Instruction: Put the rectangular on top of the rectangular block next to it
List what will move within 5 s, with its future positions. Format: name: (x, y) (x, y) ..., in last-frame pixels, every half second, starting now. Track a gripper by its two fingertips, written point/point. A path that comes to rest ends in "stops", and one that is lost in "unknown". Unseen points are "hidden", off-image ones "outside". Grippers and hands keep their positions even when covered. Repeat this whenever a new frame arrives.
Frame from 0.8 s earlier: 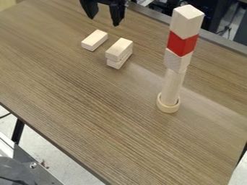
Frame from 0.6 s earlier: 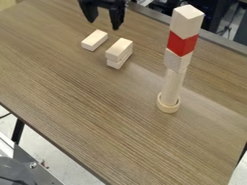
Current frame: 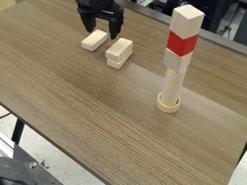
rectangular wooden block: (95, 40) (95, 40) (95, 40) (95, 40) (95, 40) (95, 37) (100, 25) (105, 29) (108, 35) (111, 38) (113, 40)
black robot gripper: (90, 32)/(113, 39) (88, 33)/(110, 41) (87, 33)/(108, 43) (87, 33)/(107, 43) (87, 37)/(104, 44) (88, 36)/(101, 41) (94, 23)/(108, 27) (99, 26)/(113, 31) (102, 32)/(116, 38) (105, 36)/(119, 42) (107, 38)/(121, 44)

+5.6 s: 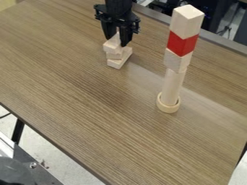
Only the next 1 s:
black robot gripper: (110, 41)/(123, 47) (110, 41)/(123, 47) (107, 44)/(125, 52)

